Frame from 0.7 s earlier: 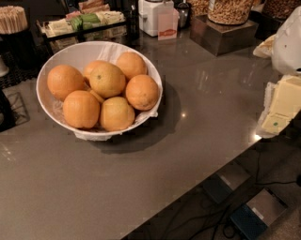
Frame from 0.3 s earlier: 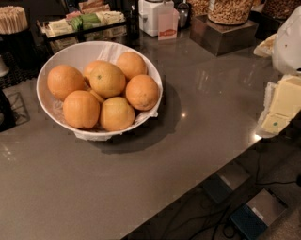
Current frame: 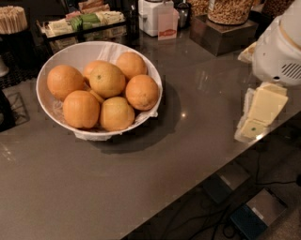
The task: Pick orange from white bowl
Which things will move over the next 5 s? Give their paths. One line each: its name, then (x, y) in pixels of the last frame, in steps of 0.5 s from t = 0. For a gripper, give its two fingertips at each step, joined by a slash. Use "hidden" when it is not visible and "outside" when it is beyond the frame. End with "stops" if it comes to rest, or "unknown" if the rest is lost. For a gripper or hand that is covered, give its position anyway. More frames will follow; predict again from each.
white robot gripper with cream fingers: (242, 139)/(240, 59) (204, 135)/(202, 53) (190, 131)/(189, 51) (185, 128)/(186, 49) (176, 124)/(180, 49) (171, 124)/(177, 51) (165, 124)/(172, 53) (156, 121)/(166, 56) (147, 118)/(160, 59) (140, 115)/(153, 63) (137, 111)/(146, 67)

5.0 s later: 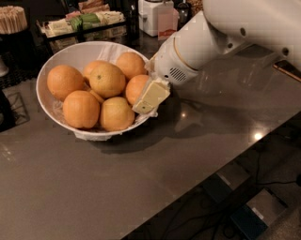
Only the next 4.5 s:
orange: (142, 92) (142, 92) (142, 92) (142, 92) (142, 91) (142, 90) (142, 90) (141, 87) (139, 77) (136, 64)
white robot gripper with cream fingers: (137, 111)/(146, 67) (139, 112)/(146, 67) (141, 113)/(146, 69) (141, 112)/(146, 72) (140, 111)/(145, 74) (139, 111)/(144, 76) (138, 111)/(144, 76) (138, 108)/(143, 72) (135, 99)/(141, 61) (133, 89)/(138, 47)

